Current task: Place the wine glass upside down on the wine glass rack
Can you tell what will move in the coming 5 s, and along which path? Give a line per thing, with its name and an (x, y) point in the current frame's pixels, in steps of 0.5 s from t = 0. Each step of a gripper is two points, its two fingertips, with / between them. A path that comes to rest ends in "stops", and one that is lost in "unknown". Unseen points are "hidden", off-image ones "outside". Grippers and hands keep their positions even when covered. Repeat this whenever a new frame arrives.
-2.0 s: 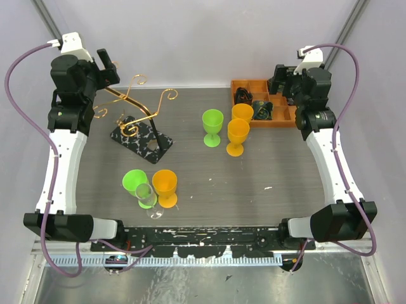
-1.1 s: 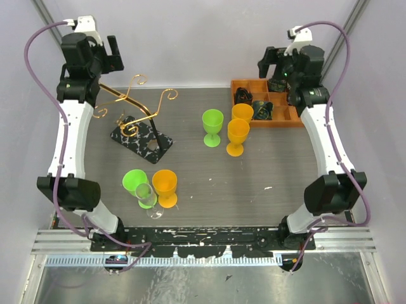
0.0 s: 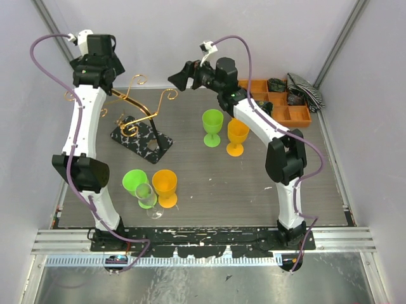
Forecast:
gold wine glass rack with marbled base: (134, 122) (134, 122) (134, 122) (134, 122) (143, 122) (157, 123) (160, 123) stops
robot's left gripper: (90, 80)/(110, 68) (95, 89)/(113, 76) (105, 95)/(123, 82) (108, 96)/(124, 82) (119, 97)/(136, 83) (147, 93)/(167, 84) (146, 90)/(167, 85) (134, 81)/(157, 81) (134, 65)/(159, 65) (140, 61)/(164, 62) (141, 61)/(165, 62)
robot's right gripper: (169, 79)/(184, 72) (167, 81)/(181, 75) (162, 85)/(175, 79) (160, 91)/(173, 86) (165, 97)/(179, 90) (182, 108)/(199, 99) (208, 93)/(229, 86) (225, 90)/(246, 86) (242, 103)/(260, 102) (246, 111)/(256, 111) (255, 114)/(255, 114)

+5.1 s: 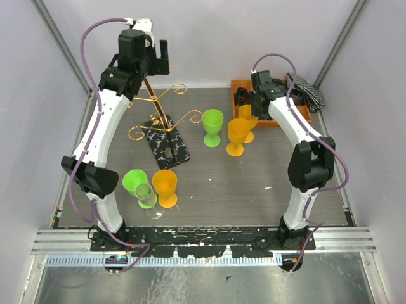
orange wine glass: (248, 122) (251, 80) (241, 42) (200, 51) (190, 54) (184, 62) (182, 59) (169, 56) (137, 72) (109, 92) (103, 105)
robot's left gripper: (141, 61)/(166, 62) (148, 58)/(170, 53) (160, 52)/(172, 35) (178, 58)/(182, 36) (177, 58)/(178, 39) (178, 56)/(178, 42) (174, 49)/(174, 46) (171, 34)/(172, 33) (131, 53)/(132, 52) (91, 68)/(92, 67) (103, 96)/(105, 95)
robot's right gripper: (259, 115)/(259, 115) (285, 85)/(285, 85) (255, 40)/(255, 40) (217, 49)/(217, 49) (207, 52)/(207, 52) (199, 60)/(199, 60) (197, 60)/(198, 60) (193, 69)/(201, 63) (201, 74)/(215, 65) (202, 83)/(216, 73) (202, 89)/(216, 78)

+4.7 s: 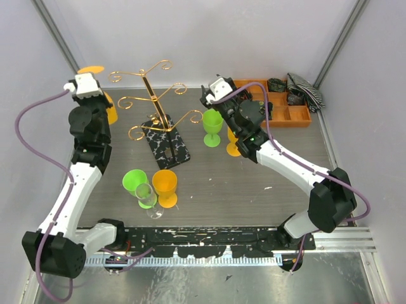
orange wine glass: (101, 99) (104, 109) (113, 106) (121, 103) (128, 99) (128, 95) (120, 95) (116, 97) (122, 98) stops
robot's left gripper: (94, 81)/(95, 80) (99, 95)/(100, 94) (115, 95)/(116, 95) (123, 91)/(124, 91) (124, 85)/(125, 85) (124, 82)/(125, 82) (114, 81)/(115, 81) (110, 84)/(110, 84) (113, 85)/(120, 86) (105, 98)/(122, 98) (85, 101)/(106, 99)
robot's right gripper: (202, 85)/(216, 75) (202, 91)/(215, 80) (203, 93)/(216, 82) (204, 95)/(215, 85) (203, 98)/(214, 87) (203, 98)/(214, 88) (203, 98)/(214, 87) (202, 99)/(213, 88) (202, 100)/(213, 89) (202, 100)/(213, 89) (205, 91)/(219, 82)

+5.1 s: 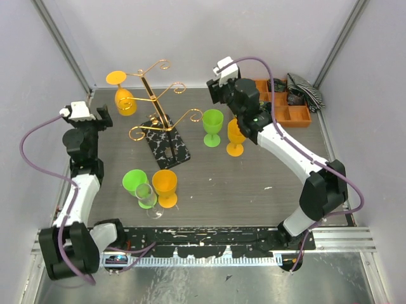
orange wine glass: (237, 136) (237, 136) (237, 136) (238, 138) (240, 136) (241, 89) (216, 54) (172, 61) (159, 68) (156, 65) (156, 63)
robot's left gripper: (83, 106)/(104, 104) (89, 96)/(113, 97) (113, 71)/(139, 78) (125, 68)/(150, 76) (126, 69)/(151, 77) (131, 59)/(156, 64) (143, 62)/(159, 50) (142, 59)/(145, 37) (146, 59)/(147, 38) (147, 54)/(148, 45) (148, 49)/(148, 47)
robot's right gripper: (212, 85)/(227, 77) (227, 97)/(241, 95) (236, 121)/(250, 118) (247, 133)/(253, 132) (251, 128)/(251, 128) (255, 84)/(255, 84) (234, 52)/(234, 52) (191, 59)/(191, 59) (175, 67)/(175, 66) stops

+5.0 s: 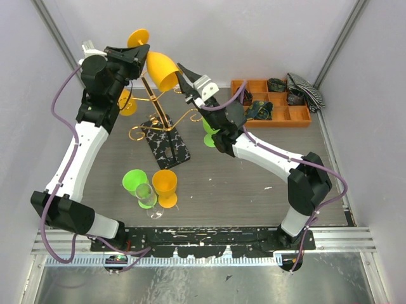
orange wine glass: (156, 63) (138, 55) (93, 83) (105, 103) (118, 124) (125, 129) (128, 125) (134, 119) (138, 116) (134, 110) (129, 109)
robot's left gripper: (147, 48)/(147, 46) (125, 37)/(126, 35) (84, 62)/(86, 62) (102, 91)/(104, 91) (118, 108)/(119, 109) (121, 112)/(123, 112) (124, 110)/(125, 111) (130, 107)/(132, 108) (135, 103)/(136, 103) (129, 98)/(131, 98) (121, 96)/(123, 96)
robot's right gripper: (173, 66)/(177, 63) (169, 75)/(185, 63) (176, 79)/(193, 66) (186, 88)/(204, 74) (192, 89)/(211, 75) (191, 93)/(209, 77) (192, 93)/(211, 77) (193, 94)/(211, 77) (192, 95)/(209, 78) stops

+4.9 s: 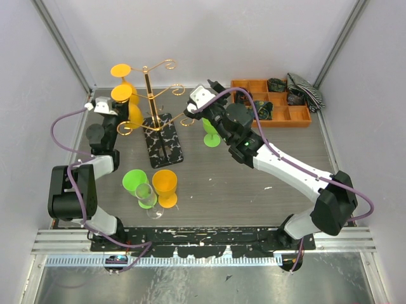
orange wine glass: (129, 108) (129, 111) (130, 113) (129, 116) stops
green wine glass: (213, 127) (213, 127) (213, 127) (213, 127) (213, 127) (213, 127) (213, 127) (213, 127) (213, 127) (213, 126) (217, 107)
robot's left gripper: (123, 96)/(125, 96) (117, 98)/(118, 98) (126, 101)/(128, 101) (121, 105)/(131, 106) (104, 118)/(120, 117) (79, 121)/(97, 116) (77, 95)/(95, 90) (97, 79)/(116, 78) (105, 76)/(124, 77) (105, 76)/(125, 78) (98, 64)/(120, 62)
robot's right gripper: (190, 96)/(207, 80) (190, 97)/(207, 80) (191, 96)/(208, 80) (192, 96)/(210, 80) (216, 82)/(237, 74) (216, 95)/(235, 90) (211, 106)/(228, 102) (212, 114)/(228, 110) (215, 119)/(226, 115) (219, 119)/(222, 118) (226, 100)/(227, 100)

